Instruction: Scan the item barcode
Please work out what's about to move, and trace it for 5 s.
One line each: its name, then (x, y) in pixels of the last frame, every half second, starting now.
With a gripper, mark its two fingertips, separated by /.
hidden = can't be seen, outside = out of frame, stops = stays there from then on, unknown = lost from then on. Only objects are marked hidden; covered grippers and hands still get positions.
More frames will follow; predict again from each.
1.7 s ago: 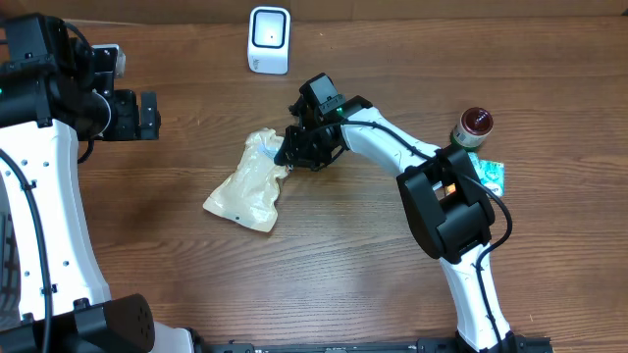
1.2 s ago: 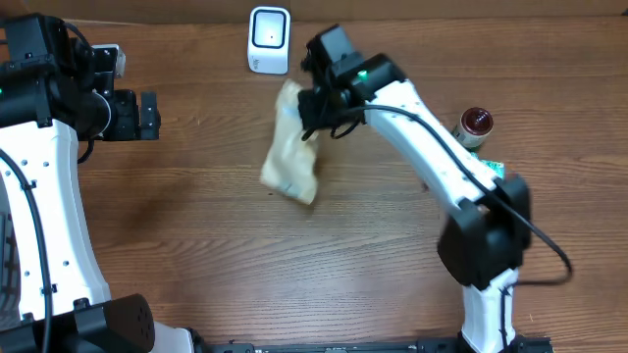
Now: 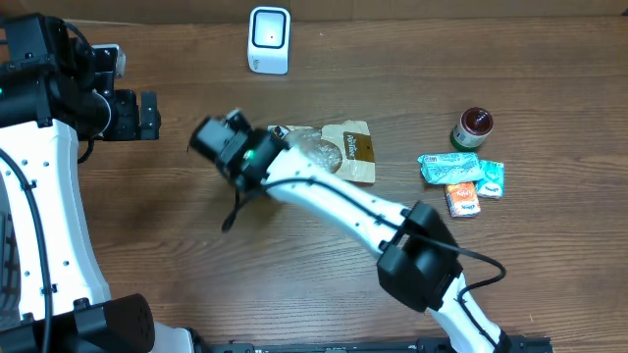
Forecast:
beige and brown snack pouch: (322, 154) (322, 154) (316, 146) (308, 135) (308, 135) (308, 135) (306, 140) (296, 159) (285, 176) stops
robot's left gripper: (103, 124)/(160, 120) (103, 124)/(160, 120) (103, 124)/(160, 120) (103, 124)/(160, 120) (103, 124)/(160, 120) (103, 124)/(160, 120) (103, 124)/(160, 120) (103, 124)/(160, 120) (103, 124)/(160, 120) (103, 124)/(160, 120) (126, 115)/(177, 105)
robot's right gripper: (256, 165)/(279, 148) (344, 113)/(368, 111) (378, 160)/(399, 162) (300, 215)/(319, 209) (289, 162)/(321, 151) (325, 123)/(351, 117) (328, 145)/(338, 144) (322, 172)/(323, 172) (306, 160)/(326, 157) (311, 161)/(332, 164) (300, 168)/(316, 173)

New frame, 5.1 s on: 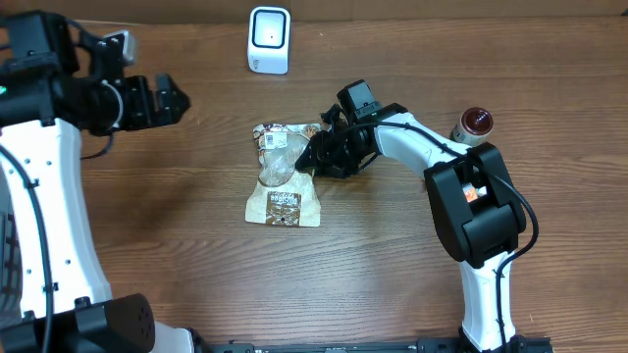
robot's left gripper: (144, 113)/(191, 102) (256, 145)/(256, 145) (264, 155)/(265, 155) (275, 154)/(275, 154) (253, 153)/(253, 153) (270, 144)/(270, 144) (279, 172)/(279, 172) (276, 174)/(277, 174) (274, 175)/(274, 175) (273, 188)/(273, 188) (277, 190)/(277, 190)
robot's right gripper: (299, 167)/(314, 173) (300, 167)/(313, 173) (300, 169)/(313, 174) (301, 170)/(314, 175) (302, 172)/(314, 177) (302, 172)/(314, 177) (302, 173)/(314, 178) (297, 178)/(312, 186) (282, 196)/(288, 198) (302, 178)/(314, 181) (311, 171)/(327, 178)

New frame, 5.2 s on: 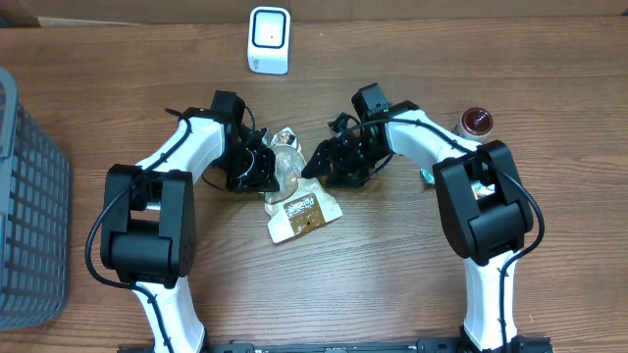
beige and brown snack pouch: (291, 186) (290, 186) (289, 185) (291, 181) (301, 160) (311, 138) (318, 54) hidden (308, 14) (309, 18) (310, 21)
robot's left gripper: (278, 188)/(278, 188) (279, 188)/(279, 188) (276, 180)/(276, 180) (225, 135)/(225, 135) (148, 145)/(155, 140) (116, 153)/(161, 133) stops
robot's right gripper: (304, 176)/(324, 185) (295, 184)/(304, 189) (300, 187)/(301, 187) (305, 183)/(305, 183) (316, 140)/(316, 140) (328, 146)/(328, 146) (331, 58)/(331, 58) (308, 19)/(308, 19) (303, 5)/(303, 5) (305, 23)/(305, 22) (311, 20)/(311, 19)

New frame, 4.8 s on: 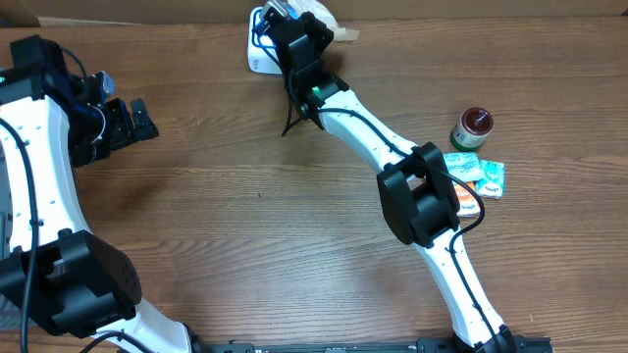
beige and brown snack pouch: (310, 21) (310, 23) (298, 28) (286, 34) (411, 86) (529, 120) (494, 151) (488, 163) (502, 161) (508, 157) (508, 158)
robot's right gripper: (311, 18)/(311, 18) (311, 22)/(311, 22) (302, 24)/(302, 24) (298, 38)/(298, 38) (456, 72)/(456, 72) (553, 114)/(553, 114) (513, 144)/(513, 144) (496, 142)/(508, 159) (500, 125)/(532, 147) (499, 171)/(557, 191) (500, 168)/(559, 187)

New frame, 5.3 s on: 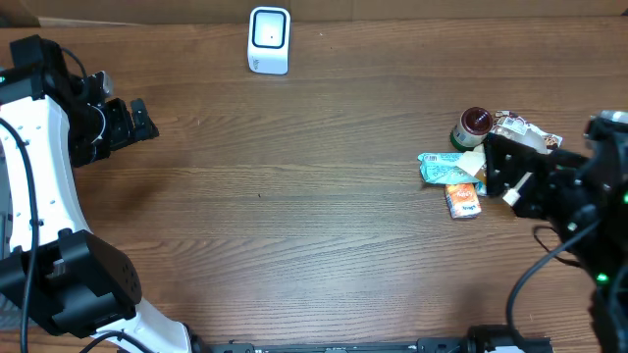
robot's left gripper: (112, 153)/(158, 132) (112, 153)/(158, 133) (112, 153)/(158, 132) (112, 153)/(158, 132) (112, 153)/(158, 132) (112, 153)/(157, 132) (109, 134)/(163, 120) (74, 145)/(150, 139) (118, 157)/(188, 163) (145, 188)/(206, 192) (157, 198)/(213, 206)
robot's right gripper: (487, 140)/(546, 150) (443, 175)/(493, 169) (429, 203)/(475, 193) stops

